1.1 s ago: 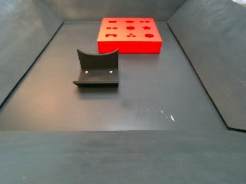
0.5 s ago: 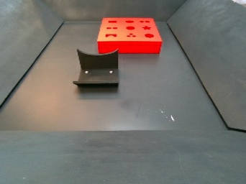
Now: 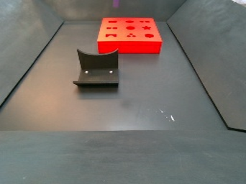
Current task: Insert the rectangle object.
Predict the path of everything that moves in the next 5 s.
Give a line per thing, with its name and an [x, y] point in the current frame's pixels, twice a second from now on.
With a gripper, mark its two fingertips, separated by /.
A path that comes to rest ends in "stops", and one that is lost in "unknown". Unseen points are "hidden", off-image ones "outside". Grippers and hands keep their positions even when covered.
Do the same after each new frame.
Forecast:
purple rectangular peg: [116, 3] [114, 7] [112, 9] [110, 8] [110, 8] [111, 9] [111, 9] [111, 10] [112, 11] [113, 11] [113, 14]
robot gripper: outside outside [109, 1]/[116, 2] [108, 0]/[113, 1] [109, 0]/[112, 1] [110, 0]/[112, 1] [111, 1]/[111, 3] [111, 1]/[111, 4] [112, 2]/[112, 5] [113, 4]/[113, 6] [113, 7]/[112, 9]

